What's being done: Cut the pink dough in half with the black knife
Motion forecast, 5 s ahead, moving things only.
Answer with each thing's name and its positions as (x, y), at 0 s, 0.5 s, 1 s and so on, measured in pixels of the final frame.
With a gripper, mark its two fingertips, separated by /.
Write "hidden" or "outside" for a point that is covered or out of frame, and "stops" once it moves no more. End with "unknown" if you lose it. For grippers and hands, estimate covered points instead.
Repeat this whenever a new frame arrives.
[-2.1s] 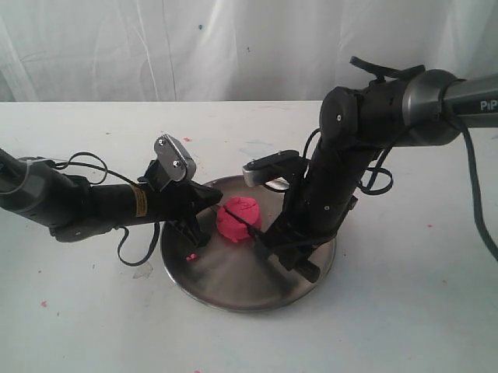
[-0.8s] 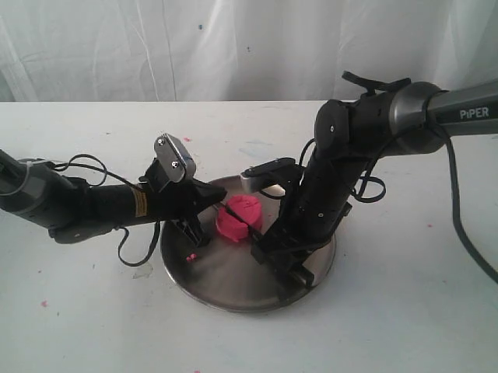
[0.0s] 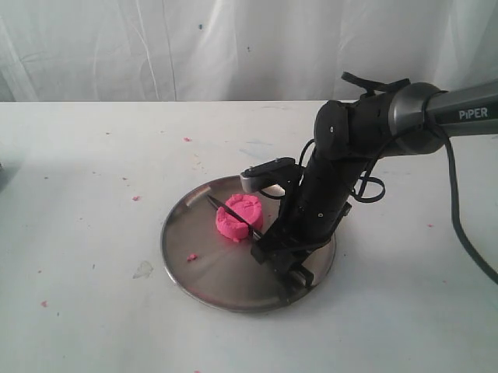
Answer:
black knife: (261, 239) (261, 239) (259, 241) (252, 248) (268, 238) (283, 229) (309, 150) (324, 189) (317, 200) (310, 212) (306, 218)
pink dough piece: (245, 211) (245, 211) (245, 212) (249, 215) (260, 210) (271, 204) stops
pink dough piece: (231, 225) (231, 225) (229, 227) (221, 235) (224, 235) stops
round metal plate: (248, 243) (248, 243) (249, 244) (252, 247) (256, 246) (261, 245) stops
robot's right gripper: (282, 270)/(291, 264) (282, 271)/(292, 265) (284, 271)/(293, 265) (272, 286)/(281, 278) (297, 268)/(306, 260) (306, 261)/(315, 252) (333, 174)/(344, 166) (339, 222)/(351, 216) (335, 236)/(346, 230) (317, 242)/(329, 237) (318, 249)/(329, 243)

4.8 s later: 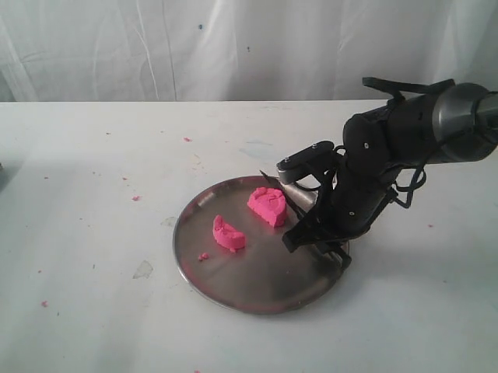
robot's left gripper: outside outside outside outside outside outside (6, 272)/(8, 275) (28, 232)/(30, 235) stops
robot's right gripper: (319, 250)/(330, 244) (318, 249)/(329, 243) (316, 252)/(331, 244) (306, 253)/(336, 238) (304, 220)/(336, 205) (390, 208)/(392, 208) (441, 113)/(441, 113) outside outside outside outside

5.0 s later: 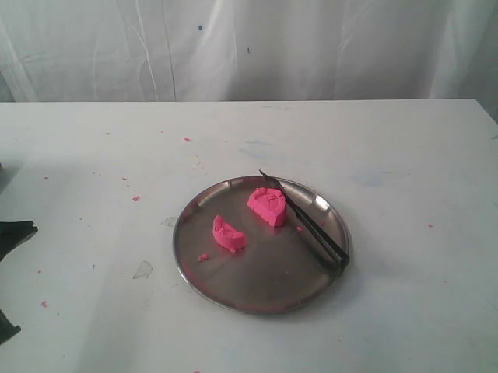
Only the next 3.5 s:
robot's left gripper: (29, 230)/(32, 233) (22, 223)/(24, 226) outside outside outside outside outside outside

